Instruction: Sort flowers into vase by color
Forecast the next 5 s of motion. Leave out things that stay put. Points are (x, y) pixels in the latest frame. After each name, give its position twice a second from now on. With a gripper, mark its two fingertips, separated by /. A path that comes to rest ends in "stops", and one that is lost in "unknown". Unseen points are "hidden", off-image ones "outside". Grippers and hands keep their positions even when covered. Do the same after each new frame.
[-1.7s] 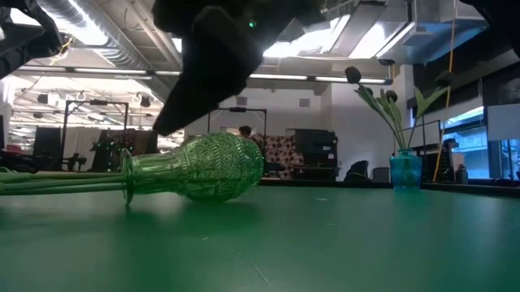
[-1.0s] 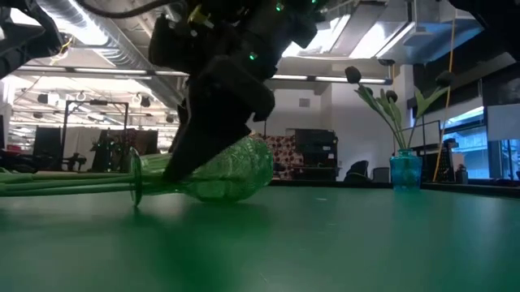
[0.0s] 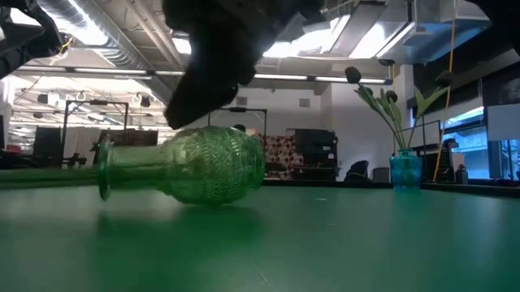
green glass vase: (191, 165) (189, 166) (190, 167) (196, 168) (183, 154) (216, 124) (254, 97) (247, 78) (263, 59) (276, 38) (273, 54)
bunch of red tulips: (50, 178) (49, 181) (51, 183) (56, 181) (50, 156) (104, 89) (170, 34) (190, 20) (217, 10) (246, 4) (203, 7)
red tulip: hidden hidden hidden hidden hidden hidden hidden hidden (20, 23) (98, 110) (118, 175)
robot's left gripper: outside outside outside outside outside outside outside outside outside (96, 119)/(95, 118) (95, 174)/(90, 172)
robot's right gripper: (167, 114)/(172, 125) (152, 77)/(156, 88) (151, 158)/(160, 159) (177, 193)/(186, 181) (135, 155)/(161, 161) (173, 83)/(197, 108) (234, 70)/(255, 84) (221, 45)/(242, 62) (246, 39)/(260, 59) (263, 13)/(277, 35) (253, 31)/(268, 49)

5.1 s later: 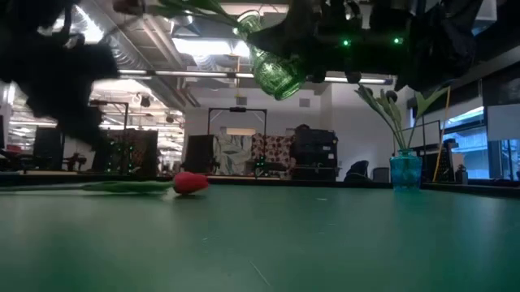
green glass vase: (271, 58) (288, 52) (290, 51) (289, 54) (288, 56) (277, 88) (270, 126) (275, 149) (271, 152) (260, 152) (253, 152)
bunch of red tulips: (191, 8) (225, 5) (228, 5) (231, 4) (246, 3) (250, 14) (259, 37) (267, 54) (268, 56) (256, 58) (250, 58)
robot's left gripper: (108, 155)/(103, 149) (182, 68)/(180, 53) (236, 52)/(235, 33) (266, 33)/(269, 15) (284, 27)/(287, 7) (282, 60)/(286, 48) (279, 100)/(285, 94) (289, 121)/(297, 116) (276, 128)/(284, 124) (262, 136)/(269, 133) (252, 131)/(258, 127)
robot's right gripper: (251, 39)/(265, 55) (274, 28)/(285, 53) (271, 24)/(276, 54) (270, 26)/(275, 56) (268, 25)/(273, 56) (264, 64)/(272, 88) (319, 94)/(323, 112) (326, 80)/(331, 101) (330, 87)/(335, 108) stops

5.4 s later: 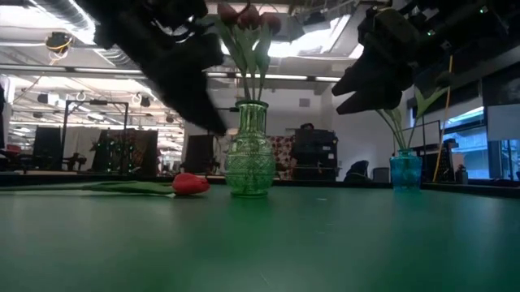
red tulip: (118, 186) (118, 186) (118, 186) (101, 154) (91, 135) hidden hidden hidden hidden hidden hidden
robot's left gripper: (227, 131)/(229, 126) (127, 167)/(117, 165) (122, 191)/(116, 192) (129, 192)/(129, 192) (80, 70)/(80, 69) outside outside outside outside stops
robot's right gripper: (331, 92)/(337, 111) (335, 99)/(341, 118) (336, 94)/(340, 117) (334, 92)/(339, 115) (330, 93)/(340, 115) (327, 92)/(340, 114) (329, 100)/(350, 124) stops

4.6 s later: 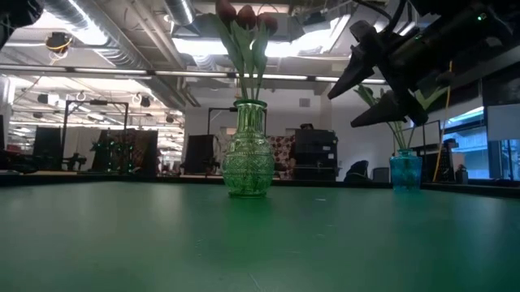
robot's right gripper: (328, 98)/(351, 125) (328, 98)/(351, 126) (328, 98)/(351, 127) (327, 96)/(350, 127) (327, 94)/(350, 126) (327, 94)/(350, 126) (327, 95)/(350, 124) (329, 98)/(352, 125) (323, 134)/(347, 153) (397, 165)/(411, 178) outside

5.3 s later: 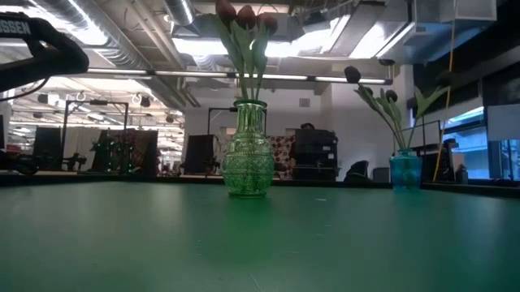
red tulip: hidden hidden hidden hidden (117, 50) (121, 72) (124, 89) (123, 88) hidden hidden hidden
robot's left gripper: outside outside outside (29, 28)/outside outside outside outside outside outside outside outside
robot's right gripper: outside outside (337, 82)/(337, 83) outside outside outside outside outside outside outside outside

